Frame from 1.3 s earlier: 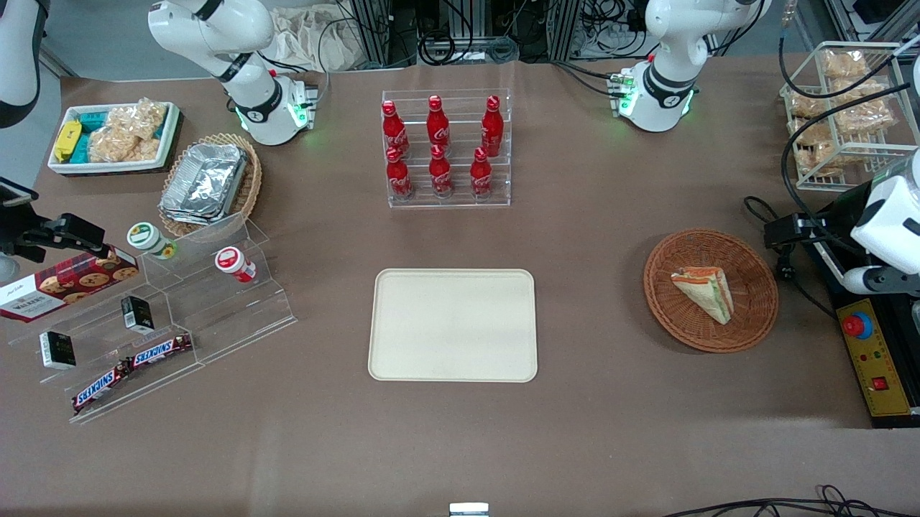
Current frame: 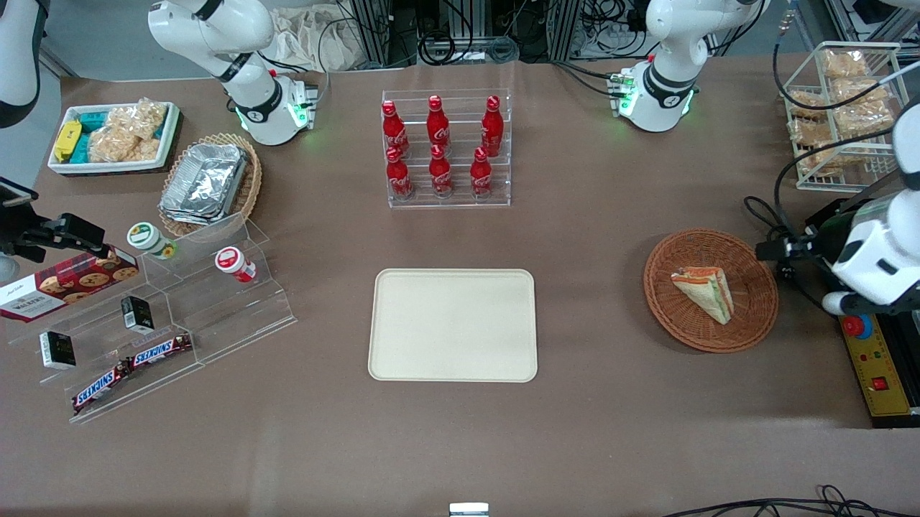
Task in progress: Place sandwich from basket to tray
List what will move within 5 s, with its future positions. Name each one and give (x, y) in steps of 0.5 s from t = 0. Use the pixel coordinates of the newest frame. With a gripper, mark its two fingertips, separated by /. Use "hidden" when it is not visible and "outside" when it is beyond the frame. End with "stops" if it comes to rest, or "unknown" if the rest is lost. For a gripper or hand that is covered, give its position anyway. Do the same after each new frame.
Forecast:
wrapped triangular sandwich: (706, 292) (706, 292) (706, 292) (706, 292) (706, 292) (708, 280) (745, 253) (714, 247) (555, 303) (525, 316) (511, 322)
gripper: (757, 261)/(809, 257) (714, 287)/(756, 276) (713, 300)/(745, 279) (703, 308)/(729, 284) (704, 305)/(728, 283) (705, 295)/(714, 286) (754, 253)/(760, 249) (711, 248)/(719, 246) (546, 288)/(553, 288) (510, 311)/(516, 312) (502, 317)/(521, 318)

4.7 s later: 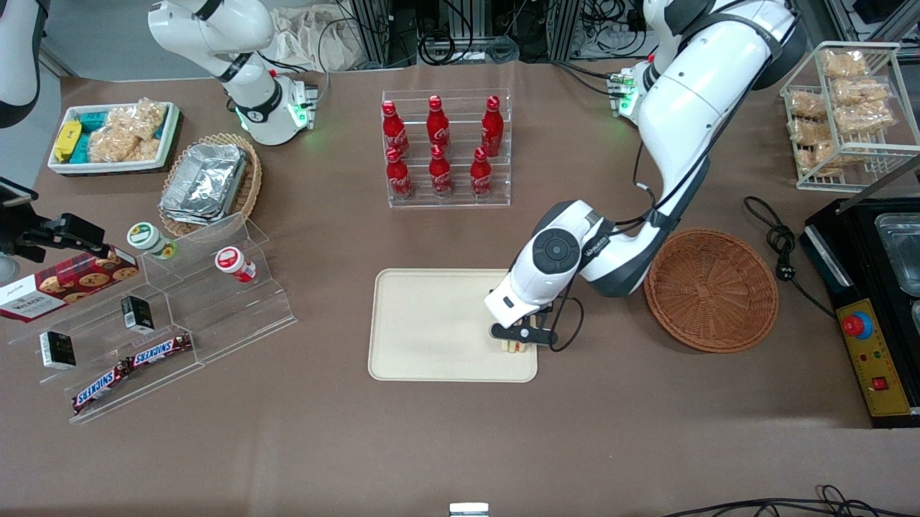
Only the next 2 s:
gripper: (508, 315)/(514, 316) (501, 314)/(533, 315) (563, 286)/(612, 286) (684, 253)/(745, 254) (750, 234)/(815, 233)

